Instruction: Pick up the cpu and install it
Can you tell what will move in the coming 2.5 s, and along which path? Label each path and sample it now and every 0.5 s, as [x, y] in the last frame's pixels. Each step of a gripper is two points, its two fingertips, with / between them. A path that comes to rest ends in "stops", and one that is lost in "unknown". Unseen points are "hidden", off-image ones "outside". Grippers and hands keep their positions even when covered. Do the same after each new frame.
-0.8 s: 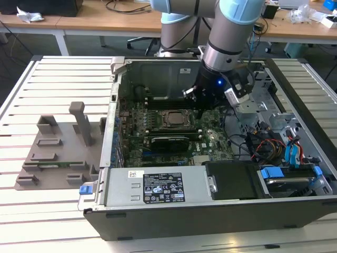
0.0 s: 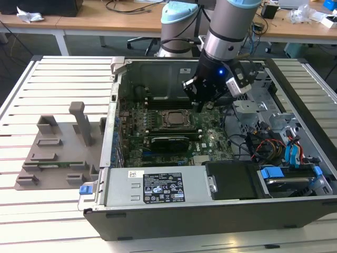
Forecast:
gripper: [197, 111]/[197, 111] [199, 106]/[198, 106] [195, 106]/[195, 106] [193, 105]/[192, 105] [190, 104]/[190, 104] [187, 104]/[186, 104]

